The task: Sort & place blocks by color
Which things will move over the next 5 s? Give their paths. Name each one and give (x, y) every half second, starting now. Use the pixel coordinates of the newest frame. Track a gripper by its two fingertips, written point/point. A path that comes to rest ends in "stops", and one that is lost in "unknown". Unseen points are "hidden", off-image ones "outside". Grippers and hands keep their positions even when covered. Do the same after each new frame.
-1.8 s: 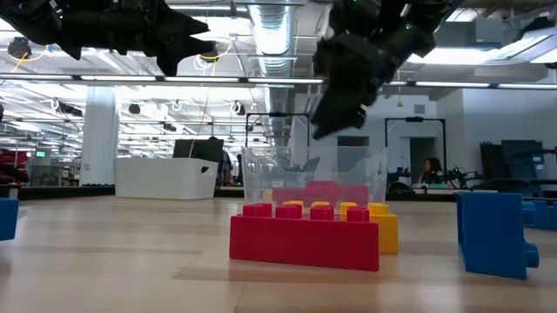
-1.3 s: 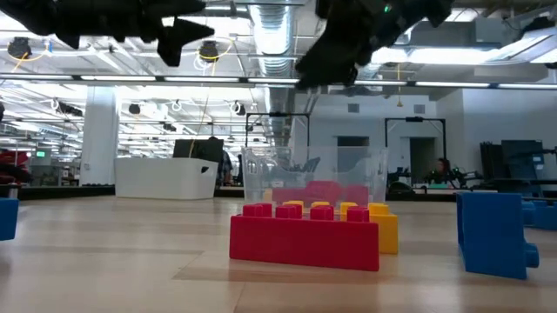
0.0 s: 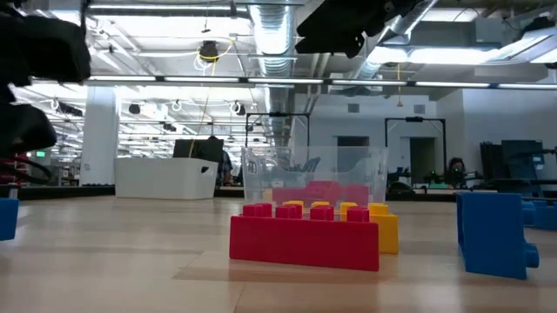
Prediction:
long red block: hidden hidden hidden hidden hidden hidden (2, 161) (71, 114) (140, 68) (109, 102) (45, 170)
robot's left gripper: outside outside outside outside outside outside outside (133, 69)/(127, 63) (178, 14)/(174, 8) (148, 100)/(143, 94) (67, 153)/(51, 139)
robot's right gripper: (298, 34)/(297, 52) (297, 33)/(297, 51) (300, 26)/(298, 47) (300, 29)/(299, 48) (306, 40)/(304, 58) (308, 44)/(306, 61) (311, 50)/(309, 67) (312, 51)/(311, 68) (314, 38)/(313, 56) (337, 32)/(335, 50) (329, 44)/(330, 60)

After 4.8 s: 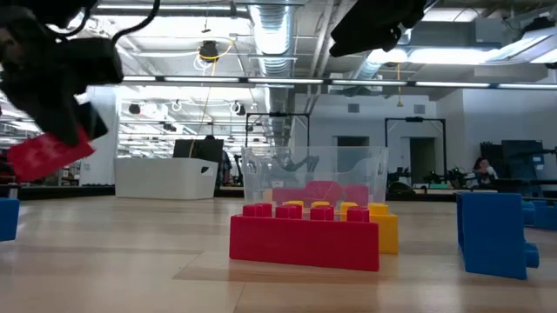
long red block: (50, 154) (36, 194) (37, 203) stops
robot's left gripper: (82, 151)/(76, 144) (88, 139)/(64, 110) (24, 119)/outside outside outside outside outside outside outside outside (129, 15)/(121, 1)
robot's right gripper: (331, 39)/(331, 56) (328, 45)/(329, 60) (328, 45)/(329, 60) (326, 39)/(328, 57) (318, 20)/(324, 46) outside/(321, 25) (308, 27)/(316, 52) (307, 27)/(315, 52) (308, 28)/(316, 52) (310, 23)/(317, 48) (310, 20)/(318, 46)

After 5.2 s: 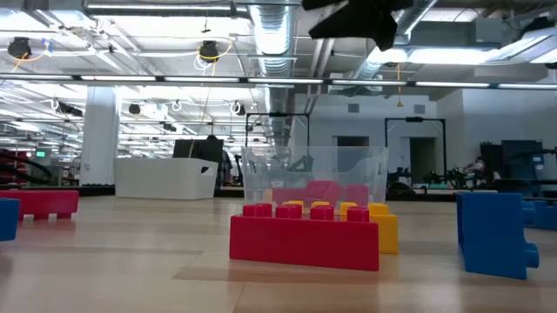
yellow block: hidden hidden hidden hidden hidden (207, 24) (373, 3) hidden hidden hidden hidden
robot's left gripper: outside outside outside outside outside outside outside outside stops
robot's right gripper: (302, 9)/(311, 38) outside outside/(196, 5) outside/(182, 7) outside outside/(183, 23) outside/(364, 9) outside outside outside outside

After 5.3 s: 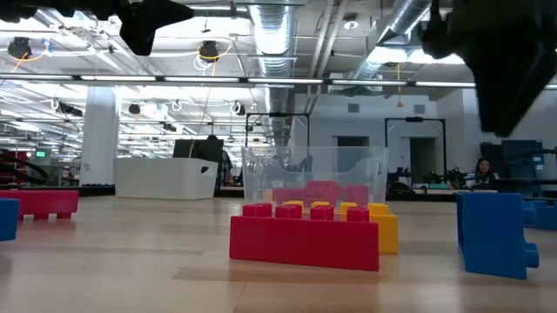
long blue block: (545, 215) (545, 215) (545, 215) (544, 213) (433, 149) (340, 100) (258, 58) (192, 25) (187, 31) (181, 67) (177, 113)
robot's left gripper: (192, 10)/outside (192, 13)/outside (192, 13)/outside (192, 14)/outside (192, 26)/outside (205, 9)/outside (233, 17)/outside (241, 24)/outside (235, 7)/outside (221, 51)/(222, 44) (197, 116)/(201, 115)
robot's right gripper: (490, 135)/(507, 136) (505, 201)/(519, 198) (535, 231)/(548, 225) (538, 229)/(542, 227) (437, 169)/(444, 175) outside/(278, 18) (229, 0)/(238, 24) (179, 10)/(190, 36) outside/(187, 31) outside/(222, 46) (218, 6)/(240, 49)

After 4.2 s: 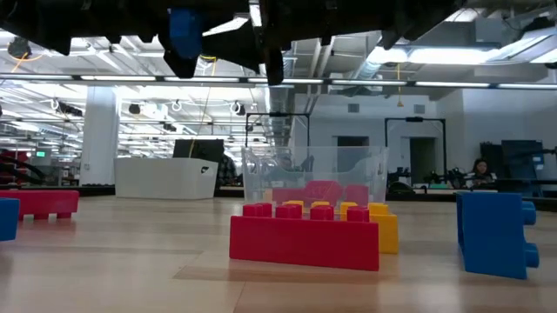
long blue block: (185, 33) (178, 90) (176, 129) hidden hidden hidden hidden hidden hidden hidden hidden
robot's left gripper: (233, 13)/outside (204, 86)/(208, 84) (197, 128)/(201, 126) (196, 140)/(202, 139) (199, 101)/(208, 88) (187, 37)/(181, 8) (162, 79)/(139, 47) (164, 90)/(144, 62) (165, 103)/(144, 77) (176, 127)/(162, 110) (194, 137)/(179, 123)
robot's right gripper: outside/(193, 44) outside/(239, 39) (213, 18)/(236, 58) (213, 32)/(236, 70) (223, 57)/(248, 92) (244, 77)/(269, 108) (242, 72)/(267, 103) (240, 77)/(266, 106) (240, 77)/(267, 105) stops

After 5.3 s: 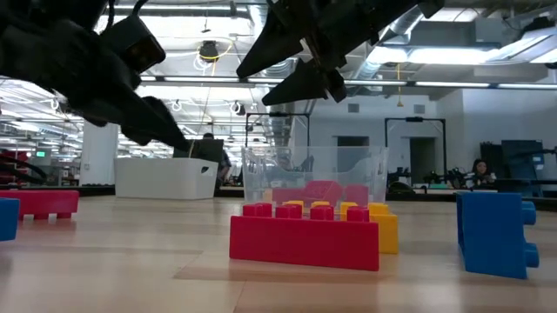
long red block: (37, 203) (37, 203) (37, 203) (36, 203) (65, 154) (127, 68) (230, 36) (275, 110) (286, 163) (293, 198) (293, 198)
robot's left gripper: (188, 145)/(168, 130) (86, 147)/(62, 133) (59, 144)/(35, 127) (56, 185)/(27, 182) (42, 217)/(21, 224) (154, 60)/(145, 52) (249, 46)/(244, 37) (286, 118)/(284, 109) (292, 125)/(292, 102) (237, 28)/(229, 3) (192, 37)/(181, 12)
robot's right gripper: (239, 76)/(265, 103) (240, 76)/(266, 105) (235, 65)/(262, 99) (237, 69)/(263, 101) (239, 72)/(264, 102) (281, 5)/(305, 38) outside/(315, 23) outside/(313, 27) (292, 4)/(315, 33) (305, 17)/(328, 45) (276, 42)/(300, 64)

